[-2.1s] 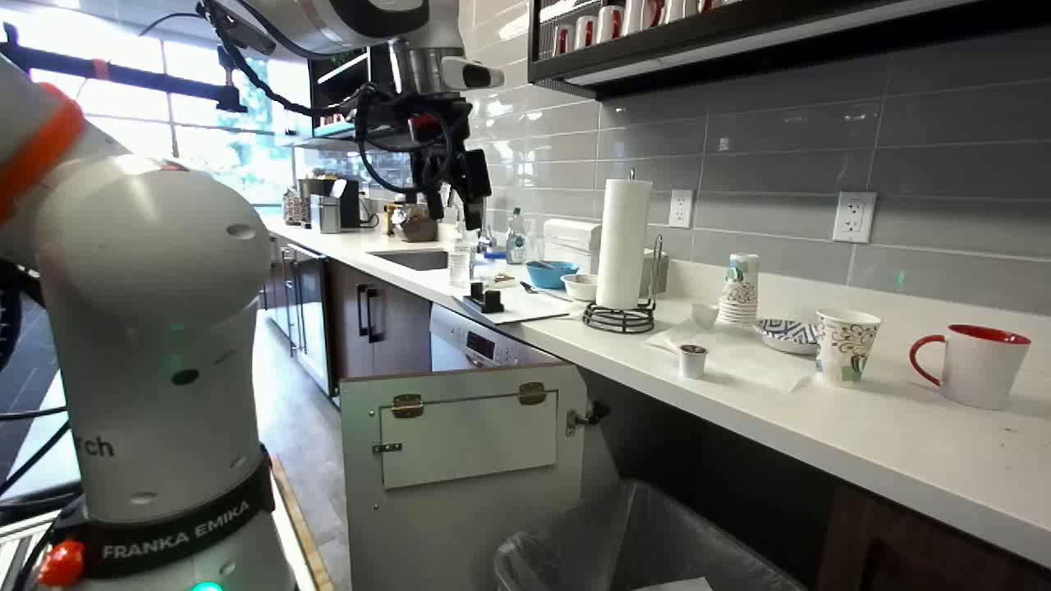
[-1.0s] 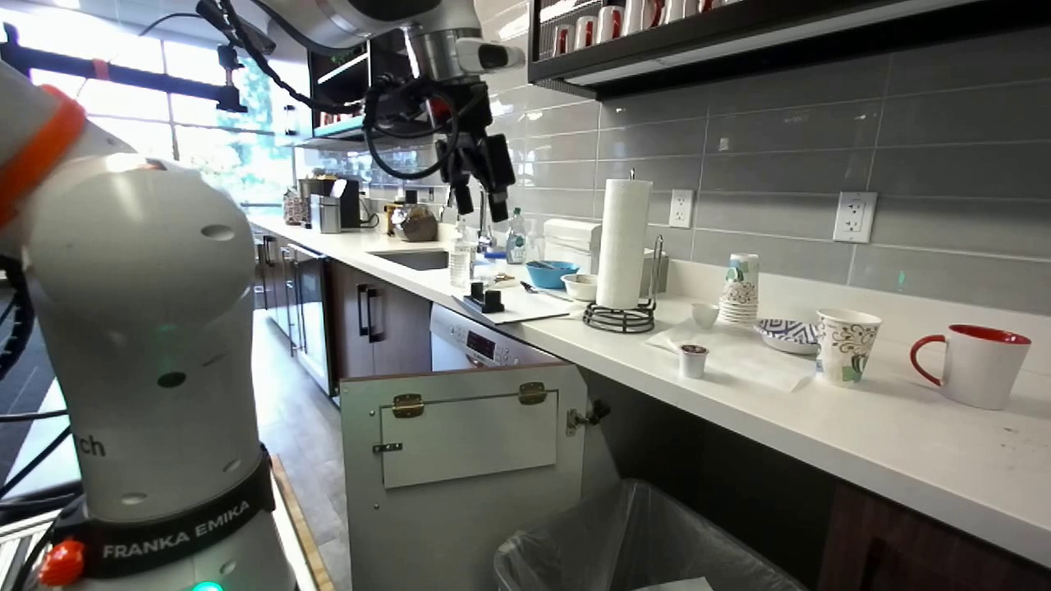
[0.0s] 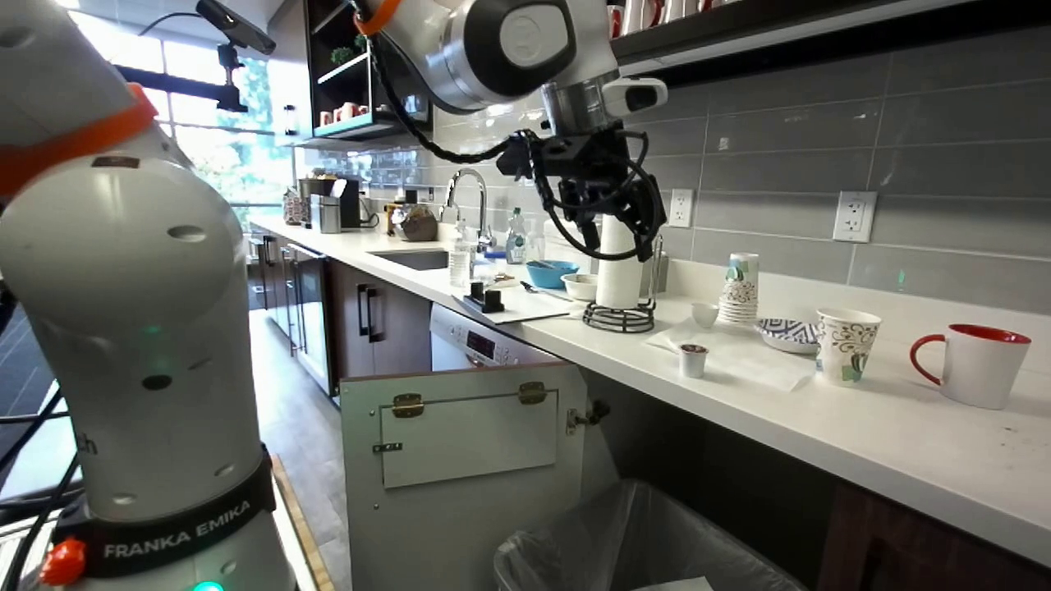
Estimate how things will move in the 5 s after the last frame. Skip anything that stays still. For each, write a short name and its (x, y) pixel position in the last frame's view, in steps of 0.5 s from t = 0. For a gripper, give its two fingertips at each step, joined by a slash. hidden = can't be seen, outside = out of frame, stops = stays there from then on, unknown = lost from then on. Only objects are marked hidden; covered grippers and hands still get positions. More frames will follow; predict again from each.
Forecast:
gripper: (645, 259)/(595, 251) (639, 281)/(590, 271) (634, 305)/(587, 292) (660, 335)/(611, 322) (659, 352)/(608, 337) (659, 351)/(609, 337) (670, 350)/(618, 337) (692, 356)/(639, 343) (701, 363)/(648, 351) (713, 368)/(660, 358) (705, 370)/(673, 364)

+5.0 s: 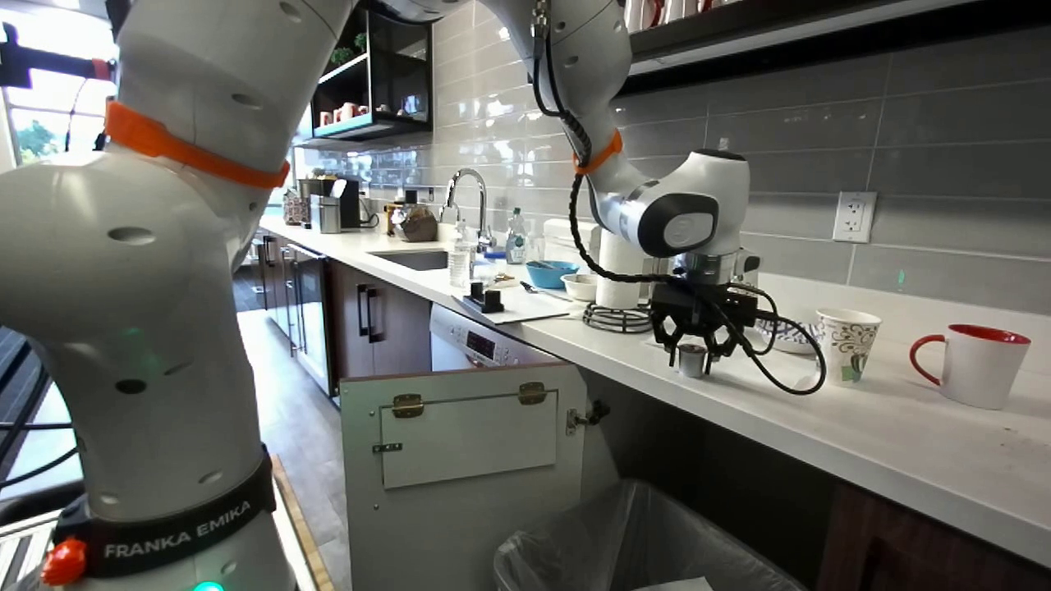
small white coffee pod: (693, 361) (693, 361) (693, 361) (697, 354) (710, 318) (735, 300) (749, 309) (734, 327) (728, 350) (721, 350) (718, 350)
gripper: (705, 370)/(673, 364) (714, 369)/(666, 360) (701, 373)/(678, 369) (702, 373)/(681, 369) (722, 331)/(699, 330) (751, 305)/(728, 308) (763, 319)/(741, 323) (745, 339)/(723, 338) (737, 362)/(716, 361) (739, 360)/(706, 359) (745, 346)/(695, 347)

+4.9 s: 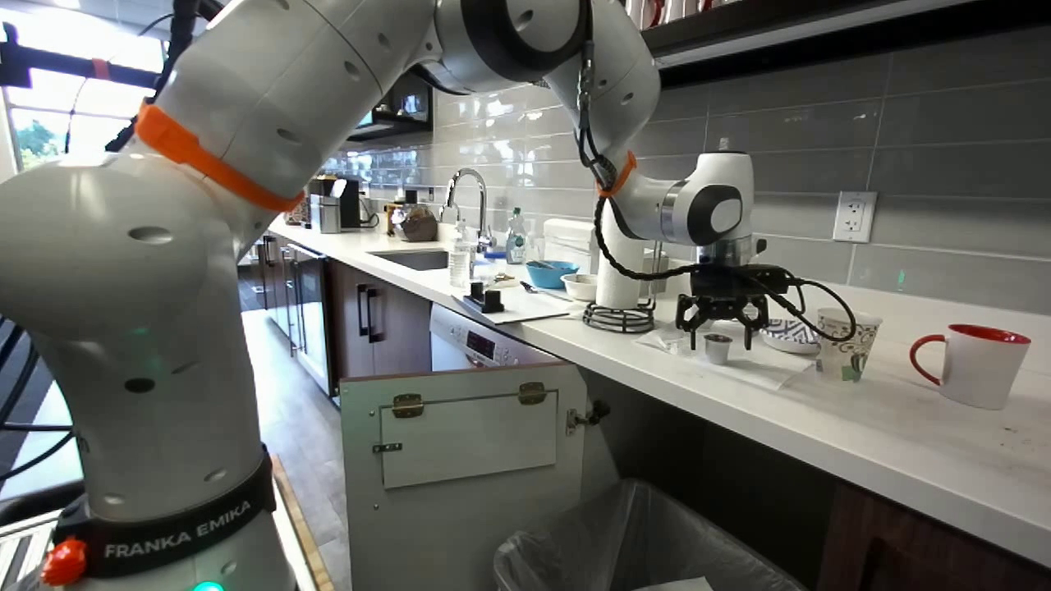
gripper: (745, 347)/(695, 348) (738, 347)/(689, 345) (730, 338)/(681, 335) (735, 342)/(688, 340) (730, 340)/(684, 340) (725, 344)/(682, 342) (727, 348)/(684, 347) (718, 353)/(698, 353) (715, 351)/(711, 351) (730, 346)/(700, 346) (732, 351)/(703, 350)

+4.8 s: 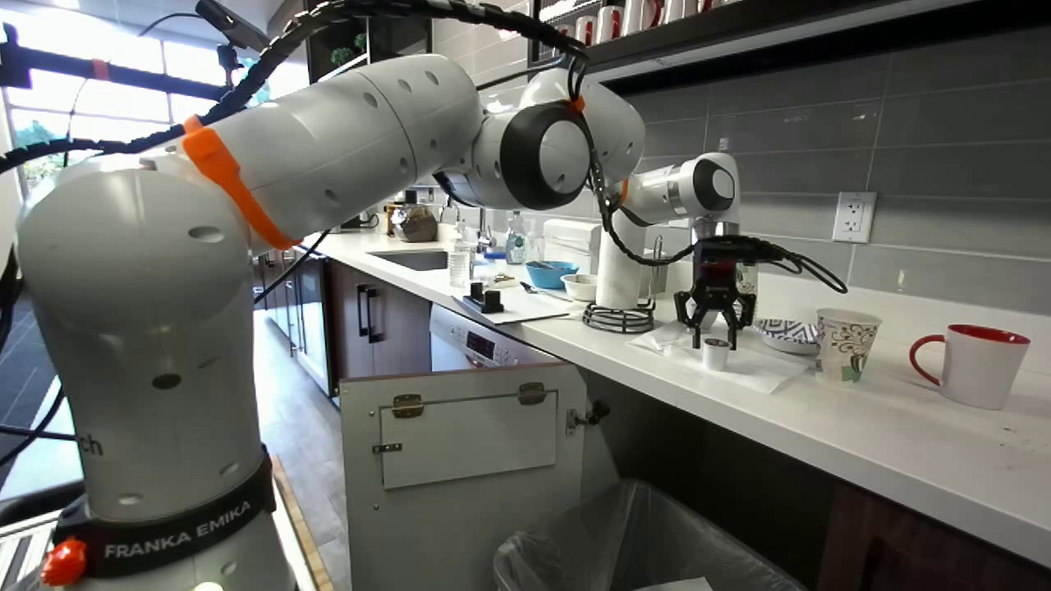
gripper: (733, 348)/(700, 348) (733, 352)/(703, 350) (735, 353)/(705, 352) (723, 359)/(711, 358) (729, 357)/(705, 355) (745, 353)/(695, 349) (747, 357)/(700, 354) (748, 361)/(698, 356) (744, 368)/(698, 362) stops

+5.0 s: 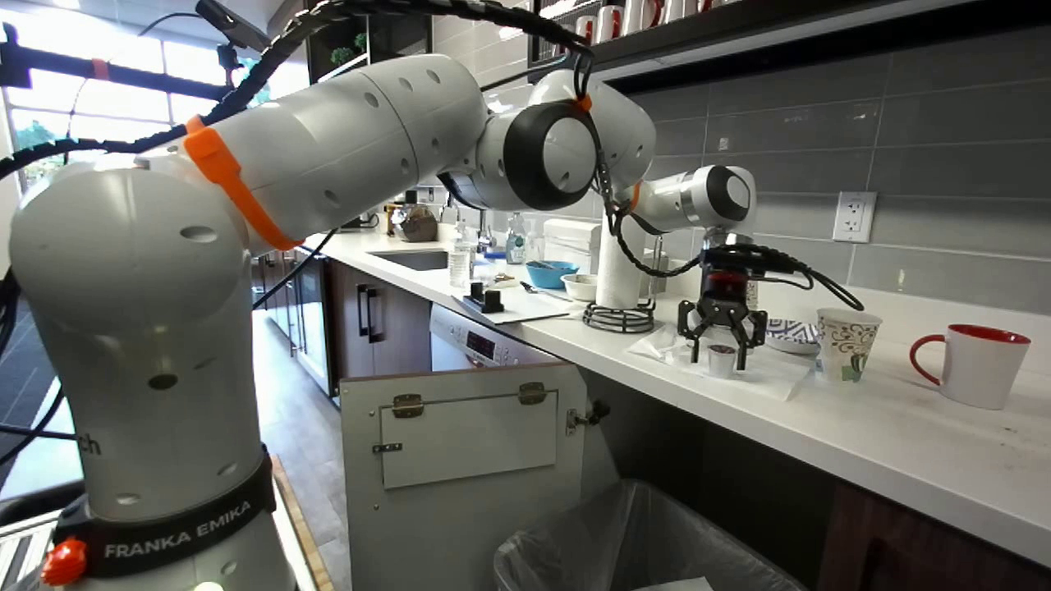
small white coffee pod: (723, 361) (723, 361) (720, 360) (719, 357) (724, 344) (732, 326) (739, 311) (740, 302) (733, 304) (734, 302) hidden
gripper: (741, 368)/(698, 362) (738, 369)/(699, 364) (734, 371)/(702, 366) (731, 370)/(706, 367) (735, 357)/(713, 355) (744, 338)/(724, 338) (755, 317)/(735, 320) (752, 312)/(734, 316) (744, 315)/(725, 319) (743, 313)/(725, 317) (738, 304)/(719, 308)

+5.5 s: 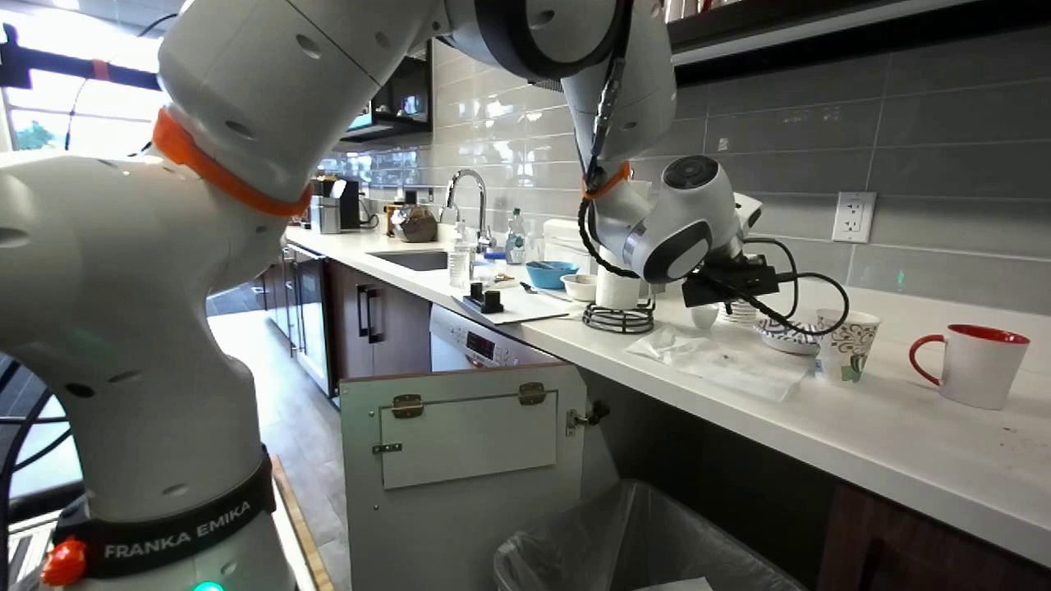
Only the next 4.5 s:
gripper: (740, 293)/(720, 297) (738, 281)/(718, 284) (729, 274)/(709, 279) (733, 274)/(714, 281) (733, 273)/(713, 279) (734, 272)/(714, 279) (736, 271)/(716, 278) (742, 248)/(723, 255) (739, 241)/(719, 246) (733, 237)/(713, 241)

